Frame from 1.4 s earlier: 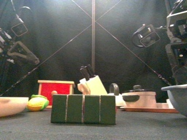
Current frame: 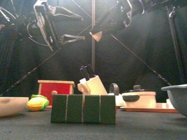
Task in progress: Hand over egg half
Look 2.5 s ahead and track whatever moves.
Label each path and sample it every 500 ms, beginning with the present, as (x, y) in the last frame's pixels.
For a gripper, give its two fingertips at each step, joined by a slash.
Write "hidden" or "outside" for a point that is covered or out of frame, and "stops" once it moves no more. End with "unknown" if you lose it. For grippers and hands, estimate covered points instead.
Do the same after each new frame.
tan egg half: (96, 35) (95, 32) (92, 30) (92, 31) (92, 32) (91, 33)
left gripper: (83, 19)/(85, 38) (87, 22)/(91, 41) (91, 18)/(97, 39) (92, 20)/(97, 38) (93, 23)/(97, 38) (92, 25)/(97, 39)
right gripper: (90, 32)/(93, 34) (89, 28)/(92, 30) (86, 26)/(90, 28) (86, 27)/(90, 29) (86, 28)/(89, 30) (86, 29)/(89, 31)

